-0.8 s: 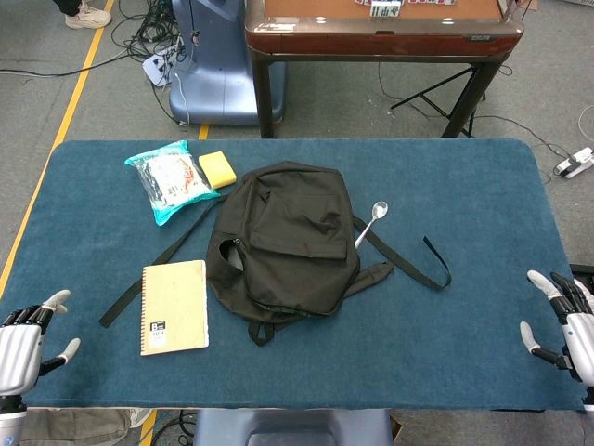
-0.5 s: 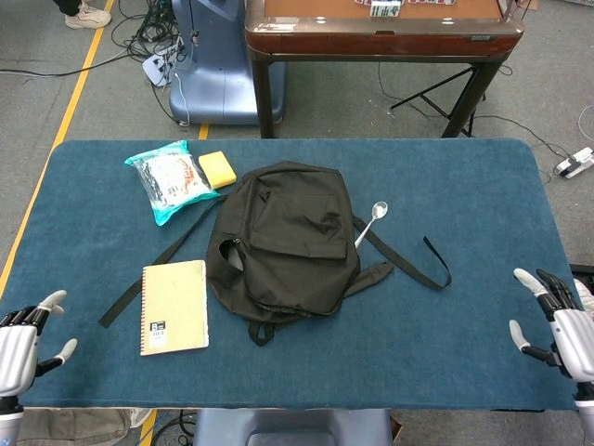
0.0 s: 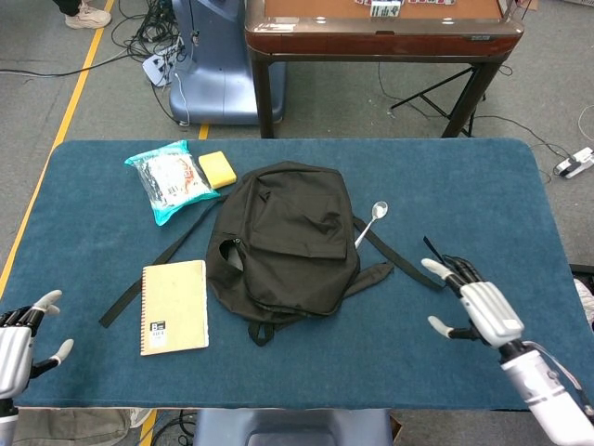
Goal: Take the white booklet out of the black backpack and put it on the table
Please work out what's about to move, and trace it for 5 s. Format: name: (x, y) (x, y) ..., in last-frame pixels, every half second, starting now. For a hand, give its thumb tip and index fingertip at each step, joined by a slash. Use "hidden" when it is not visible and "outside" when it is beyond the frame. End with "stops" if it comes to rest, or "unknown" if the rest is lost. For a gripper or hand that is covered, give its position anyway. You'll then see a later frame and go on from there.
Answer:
left robot hand: (71, 342)/(59, 293) (71, 342)/(59, 293) (71, 341)/(59, 292) (73, 338)/(62, 290) (88, 325)/(82, 276) (171, 316)/(182, 276) (247, 318)/(267, 288) (258, 293)/(274, 261) (266, 273)/(277, 240) (261, 275)/(275, 242) (258, 277)/(274, 244)
right robot hand: (430, 319)/(423, 261) (332, 321)/(316, 258) (305, 305)/(293, 248) (286, 287)/(278, 242) (298, 256)/(296, 244) (321, 222)/(319, 208) (323, 213)/(324, 198) (318, 211)/(319, 196) (316, 208)/(316, 193) (316, 202)/(317, 187) (315, 200)/(317, 186)

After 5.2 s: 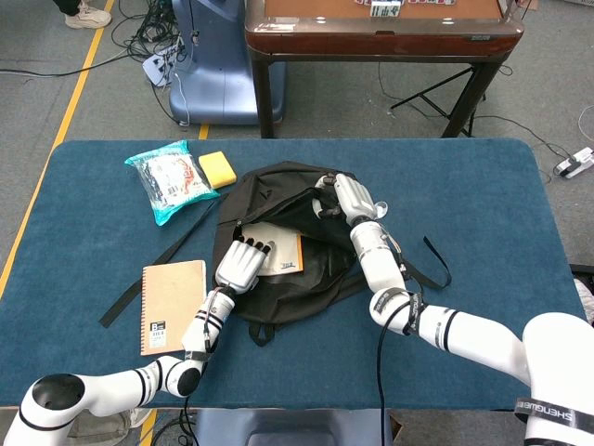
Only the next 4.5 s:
white booklet: (271, 240) (270, 240) (269, 238) (275, 235) (277, 236) (262, 242) (209, 234) (151, 216) (198, 233) (217, 257)
left robot hand: (256, 277)/(273, 244) (256, 272)/(273, 242) (258, 264)/(271, 237) (262, 258)/(274, 235) (262, 257)/(270, 235) (240, 262)/(247, 239) (186, 256)/(187, 232) (140, 253)/(143, 223) (191, 253)/(193, 228) (200, 252)/(194, 211)
right robot hand: (315, 201)/(317, 186) (314, 203)/(316, 188) (313, 202)/(315, 188) (317, 197)/(320, 182) (318, 198)/(322, 184) (317, 208)/(319, 193) (311, 233)/(309, 210) (314, 272)/(308, 211) (366, 258)/(368, 192) (411, 253)/(420, 186)

